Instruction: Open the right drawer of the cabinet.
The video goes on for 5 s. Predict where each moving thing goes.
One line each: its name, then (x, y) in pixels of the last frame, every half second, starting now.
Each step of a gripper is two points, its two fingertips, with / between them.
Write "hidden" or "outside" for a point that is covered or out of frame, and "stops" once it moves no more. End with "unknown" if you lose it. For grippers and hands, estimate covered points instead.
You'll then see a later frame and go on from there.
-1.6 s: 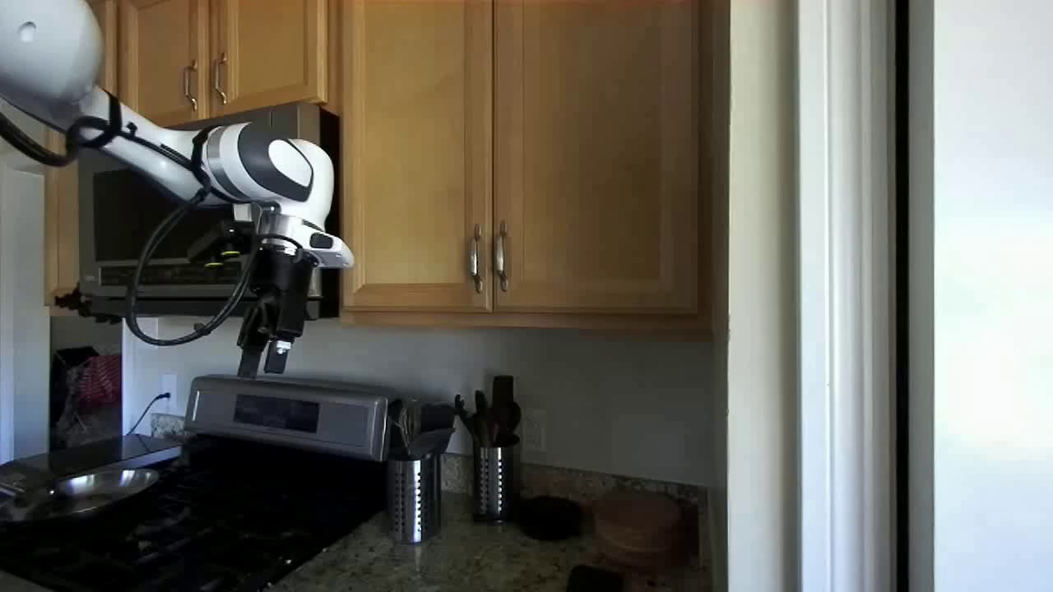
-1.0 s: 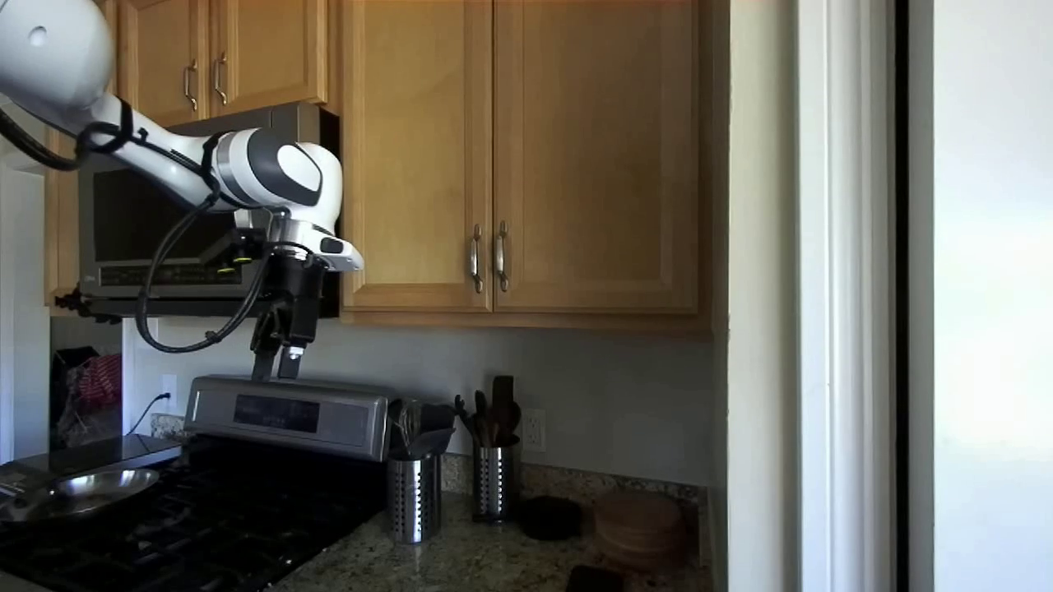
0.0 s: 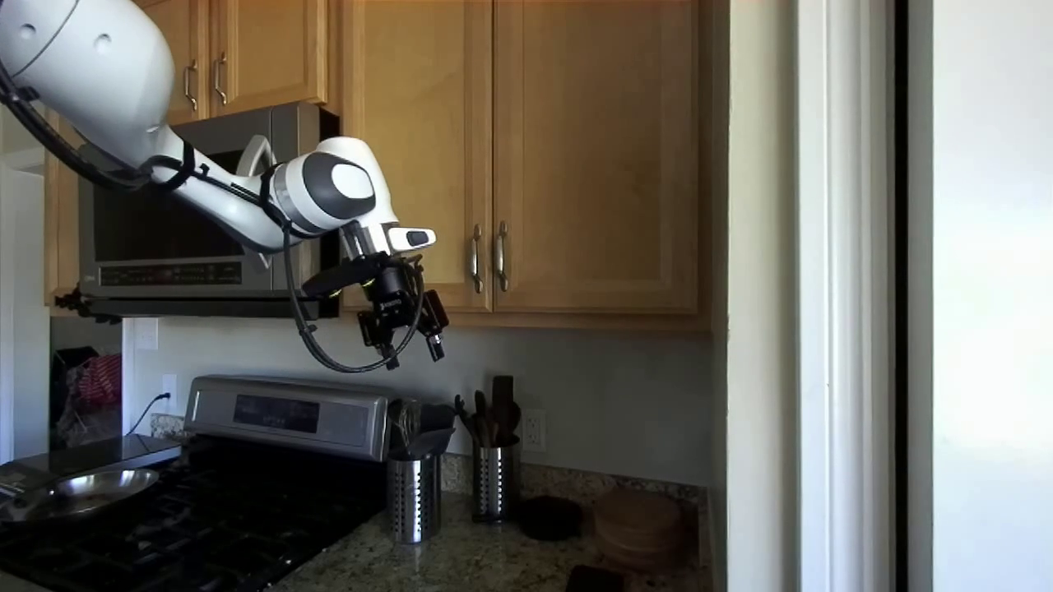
gripper: (437, 359)/(396, 368) (436, 362)/(395, 371) (476, 331)/(436, 340) (508, 306)/(470, 314) (525, 286)/(489, 290) (525, 268)/(495, 267) (512, 268)/(499, 266) (507, 267)/(500, 267) stops

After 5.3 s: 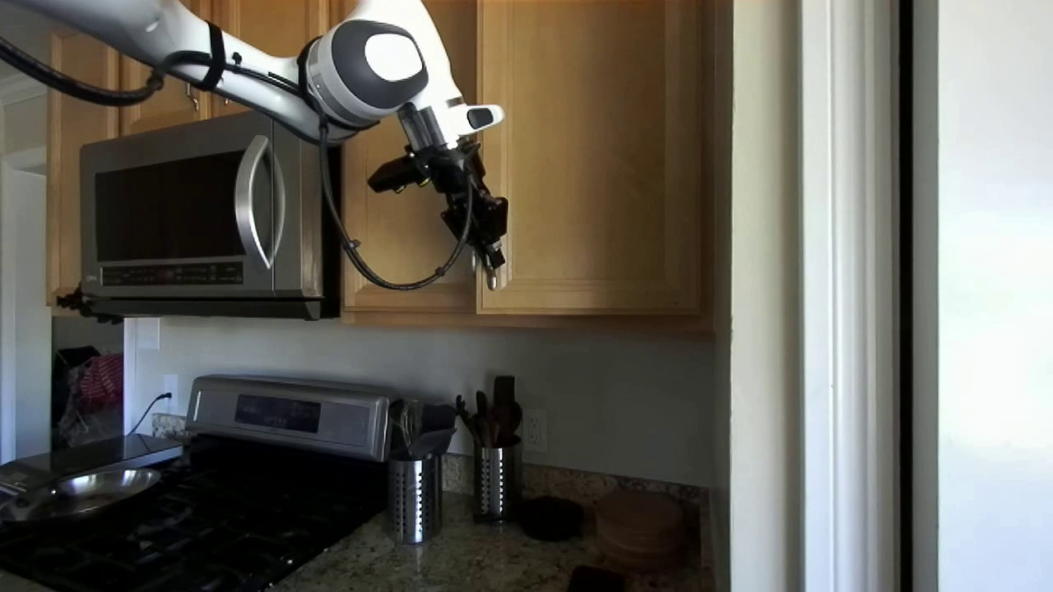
wooden cabinet door: (589, 155) (590, 155) (591, 156) (607, 156) (627, 156) (618, 156) (610, 156) (613, 156) (614, 156) (628, 157) (648, 159)
gripper: (501, 266)/(494, 266) (501, 263)/(494, 263) (504, 260)/(497, 261) (527, 254)/(525, 255) (589, 242)/(577, 261) (556, 245)/(526, 289) (516, 296)/(474, 328) (509, 306)/(468, 330) (549, 294)/(520, 319) (580, 289)/(569, 306) (608, 281)/(608, 282)

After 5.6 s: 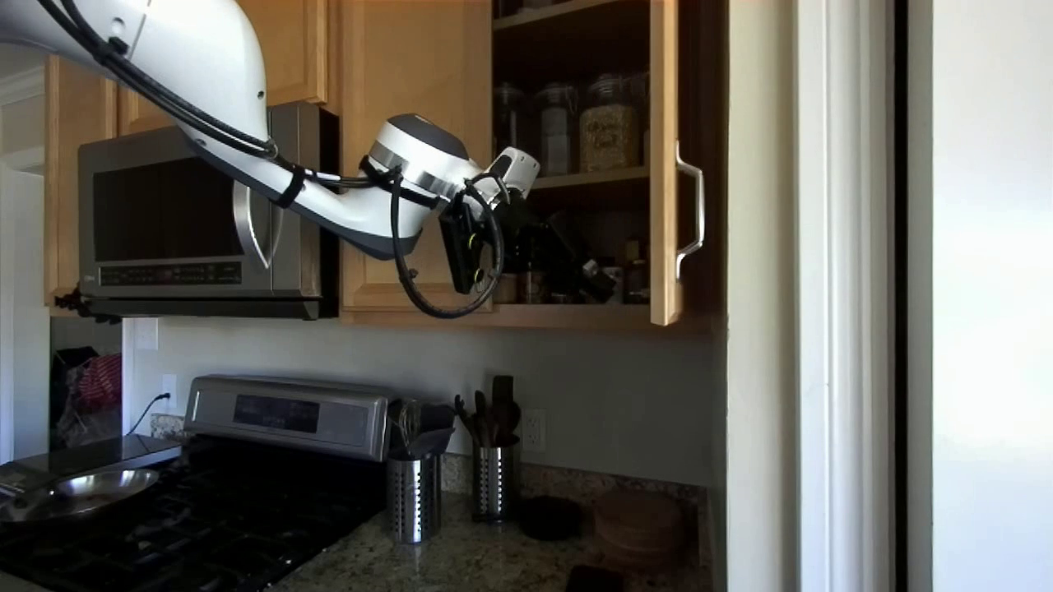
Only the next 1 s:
wooden cabinet door: (671, 161) (709, 161) (711, 161)
gripper: (612, 289)/(610, 296) (567, 308)/(550, 321) (537, 327)/(499, 332)

